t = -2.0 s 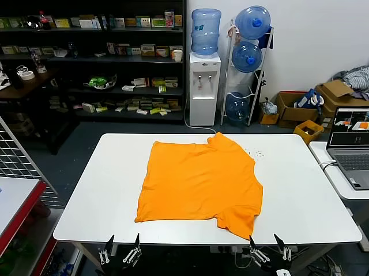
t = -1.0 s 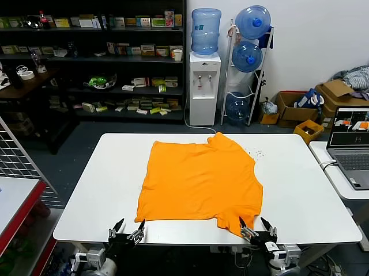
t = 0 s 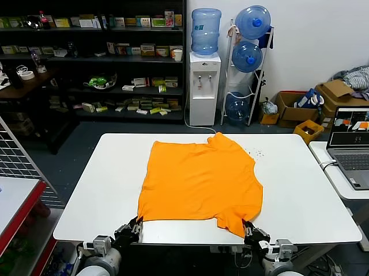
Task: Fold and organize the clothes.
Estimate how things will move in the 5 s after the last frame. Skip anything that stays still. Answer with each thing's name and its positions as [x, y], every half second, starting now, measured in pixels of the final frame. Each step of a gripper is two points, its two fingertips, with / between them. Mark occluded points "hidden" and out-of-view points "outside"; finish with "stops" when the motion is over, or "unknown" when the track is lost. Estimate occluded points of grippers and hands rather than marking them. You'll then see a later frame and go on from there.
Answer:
robot's left gripper: [137, 216]/[142, 216] [138, 218]/[139, 218] [139, 227]/[140, 227] [135, 205]/[136, 205] [135, 187]/[137, 187] [139, 184]/[140, 184] [133, 186]/[144, 185] [131, 198]/[151, 198] [128, 200]/[147, 199] [136, 200]/[144, 199] [138, 200]/[139, 200]
robot's right gripper: [246, 220]/[244, 220] [252, 222]/[250, 221] [256, 231]/[254, 231] [261, 204]/[259, 204] [256, 186]/[255, 186] [249, 179]/[247, 178] [254, 178]/[241, 178] [269, 193]/[248, 194] [263, 199]/[246, 199] [257, 201]/[252, 201] [260, 202]/[258, 201]

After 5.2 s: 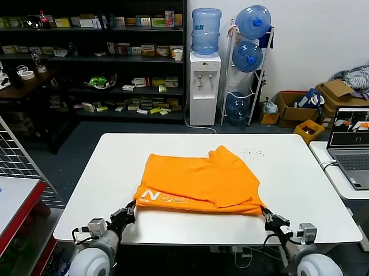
orange T-shirt: [200, 183] [201, 197] [202, 201] [202, 201] [202, 201] [202, 201] [202, 202] [202, 204] [202, 211] [202, 214] [202, 216]
robot's left gripper: [135, 199]/[136, 199] [132, 218]/[134, 218] [127, 188]/[141, 187] [137, 170]/[155, 169] [141, 167]/[158, 167] [147, 165]/[158, 166] [150, 165]/[152, 165] [150, 167]/[151, 167] [148, 182]/[149, 182] [144, 192]/[147, 192] [136, 200]/[152, 201]
robot's right gripper: [263, 210]/[262, 209] [275, 230]/[269, 230] [281, 183]/[262, 184] [253, 161]/[235, 160] [240, 164]/[224, 164] [231, 166]/[226, 166] [231, 163]/[230, 163] [240, 172]/[239, 172] [250, 189]/[248, 189] [255, 202]/[249, 202] [265, 206]/[245, 207]

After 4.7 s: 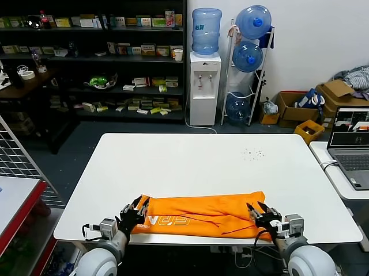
orange T-shirt: [202, 216] [202, 216] [202, 216] [200, 215] [165, 211] [147, 209] [140, 208] [146, 208] stops
robot's left gripper: [141, 195]/[150, 196] [133, 202]/[153, 204] [135, 207]/[149, 208] [141, 206]/[143, 206] [114, 197]/[115, 197] [61, 187]/[63, 187] [121, 196]/[122, 196] [155, 193]/[157, 193] [164, 191]/[172, 189] [128, 193]/[147, 189] [105, 198]/[124, 197]
robot's right gripper: [259, 204]/[248, 205] [266, 206]/[244, 208] [267, 207]/[245, 209] [265, 207]/[243, 208] [262, 203]/[240, 204] [259, 202]/[238, 202] [260, 206]/[238, 206] [259, 207]/[237, 206] stops

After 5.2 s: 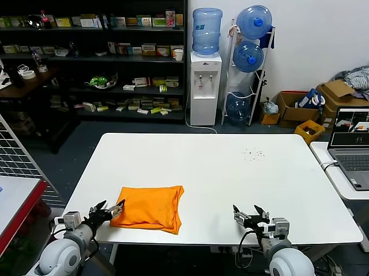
orange T-shirt: [148, 209] [146, 207] [145, 206] [144, 205] [108, 196] [97, 193] [138, 197] [178, 200] [189, 201] [199, 201] [199, 201]
robot's left gripper: [105, 200]/[125, 198] [111, 202]/[125, 201] [120, 200]/[122, 200] [117, 189]/[119, 189] [84, 176]/[86, 176] [69, 170]/[71, 170] [157, 187]/[158, 187] [214, 188]/[215, 187] [226, 187]/[232, 186] [182, 175]/[199, 172] [106, 192]/[128, 191]
robot's right gripper: [256, 207]/[234, 207] [256, 207]/[234, 207] [256, 208]/[235, 207] [255, 206]/[234, 205] [254, 203]/[233, 203] [256, 203]/[234, 202] [263, 209]/[240, 208] [266, 211]/[244, 209] [274, 211]/[250, 209] [280, 195]/[256, 198] [284, 194]/[259, 196]

